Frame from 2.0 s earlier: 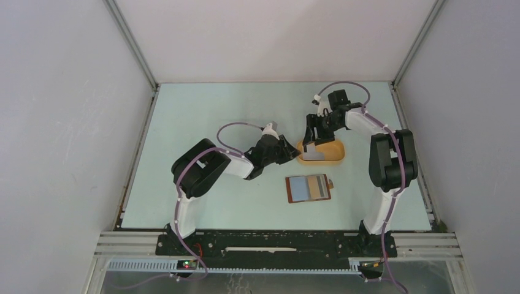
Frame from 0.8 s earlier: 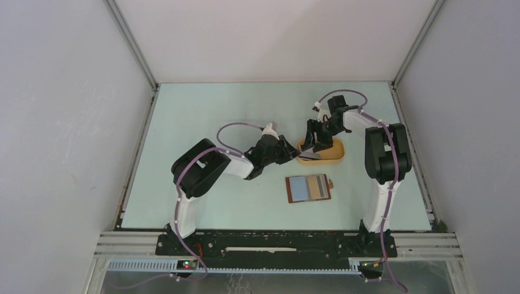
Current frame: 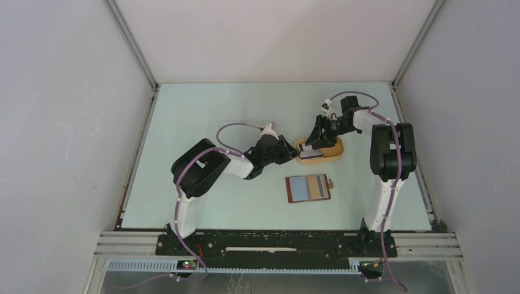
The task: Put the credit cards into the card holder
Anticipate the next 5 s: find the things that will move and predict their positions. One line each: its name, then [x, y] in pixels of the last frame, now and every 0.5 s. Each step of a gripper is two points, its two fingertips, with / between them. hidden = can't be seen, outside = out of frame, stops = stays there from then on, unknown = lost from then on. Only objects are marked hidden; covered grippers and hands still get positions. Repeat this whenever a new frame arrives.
white credit card with black stripe: [310, 151] [310, 151] [309, 152] [308, 153] [309, 152] [310, 152] [310, 152] [310, 152] [311, 151] [315, 148] [315, 163]
robot's left gripper: [296, 154]/[299, 153] [296, 154]/[299, 153] [297, 155]/[300, 153] [298, 156]/[301, 154] [298, 156]/[302, 154] [298, 156]/[302, 154] [298, 156]/[302, 155] [298, 156]/[302, 155] [298, 157]/[303, 155] [287, 140]/[297, 139] [283, 150]/[291, 164]
robot's right gripper: [305, 145]/[311, 148] [306, 144]/[310, 147] [303, 145]/[306, 147] [304, 149]/[308, 151] [309, 149]/[312, 150] [311, 150]/[314, 151] [313, 149]/[316, 150] [315, 149]/[317, 149] [316, 147]/[316, 147] [322, 138]/[322, 138] [325, 152]/[325, 152]

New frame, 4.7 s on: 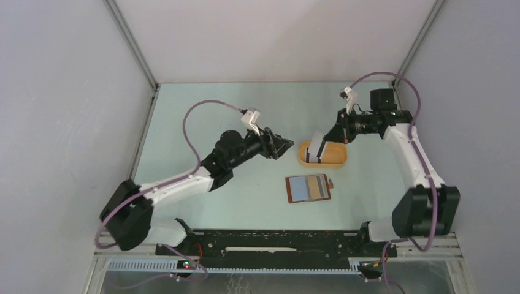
white credit card with black stripe: [318, 145] [314, 175] [309, 183] [304, 187] stops
robot's left gripper: [282, 138]/[293, 142] [286, 167]/[292, 185] [301, 184]/[305, 199] [307, 190]/[307, 190] [297, 193]/[297, 193] [298, 198]/[298, 198] [301, 194]/[301, 194] stops
robot's right gripper: [324, 139]/[324, 139] [321, 171]/[321, 171] [316, 180]/[316, 180] [314, 180]/[314, 180] [319, 183]/[319, 167] [319, 184]/[321, 174] [322, 189]/[323, 183] [324, 191]/[324, 184] stops

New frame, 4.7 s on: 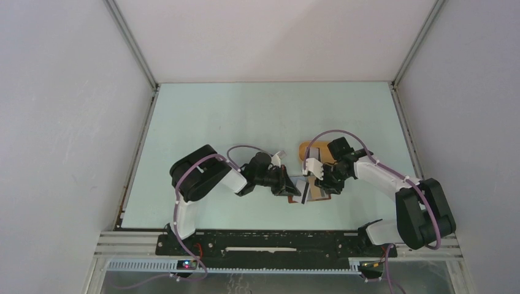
robot's left gripper: [300, 194]/[300, 194] [301, 192]/[301, 192] [303, 189]/[303, 189] [307, 189]/[307, 189] stops

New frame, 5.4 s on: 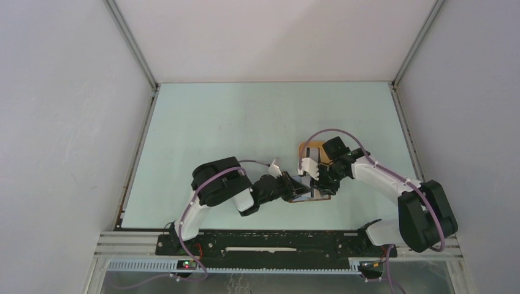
robot's right gripper: [321, 194]/[321, 186] [312, 189]/[313, 181] [314, 185]/[314, 183] [314, 186]/[315, 184] [312, 185]/[313, 182] [314, 184]/[315, 182] [315, 184]/[315, 183] [312, 179]/[313, 178] [298, 175]/[299, 175] [297, 177]/[297, 177] [295, 179]/[295, 179]

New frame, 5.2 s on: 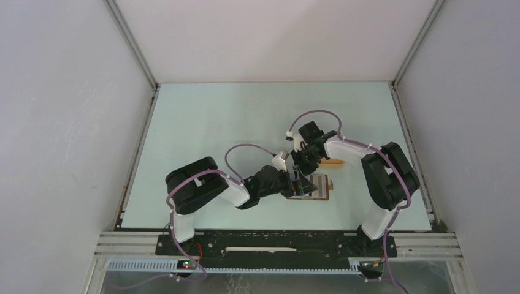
robot's left gripper: [303, 188]/[316, 187] [303, 188]/[316, 187] [303, 188]/[317, 187] [300, 185]/[315, 187] [292, 180]/[309, 184] [264, 151]/[285, 156] [283, 170]/[293, 172] [296, 181]/[297, 181] [298, 184]/[298, 184] stops
robot's right gripper: [296, 179]/[296, 179] [300, 179]/[300, 179] [304, 179]/[304, 179] [315, 166]/[315, 166] [323, 159]/[323, 159] [319, 175]/[323, 164] [324, 178]/[327, 171] [321, 191]/[321, 191] [325, 193]/[325, 193] stops

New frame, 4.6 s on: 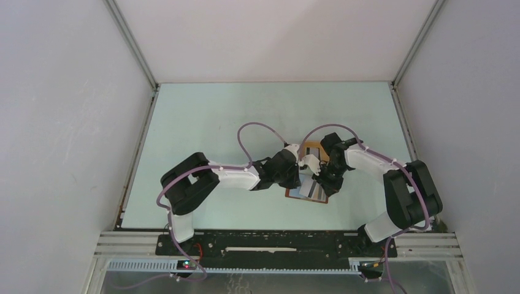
robot's left gripper: [300, 184]/[300, 184] [303, 185]/[303, 185] [303, 185]/[304, 185] [301, 185]/[305, 186] [302, 185]/[308, 186] [301, 187]/[308, 188] [303, 188]/[310, 189] [307, 190]/[313, 190] [309, 190]/[315, 191] [311, 193]/[318, 194] [309, 189]/[316, 190]

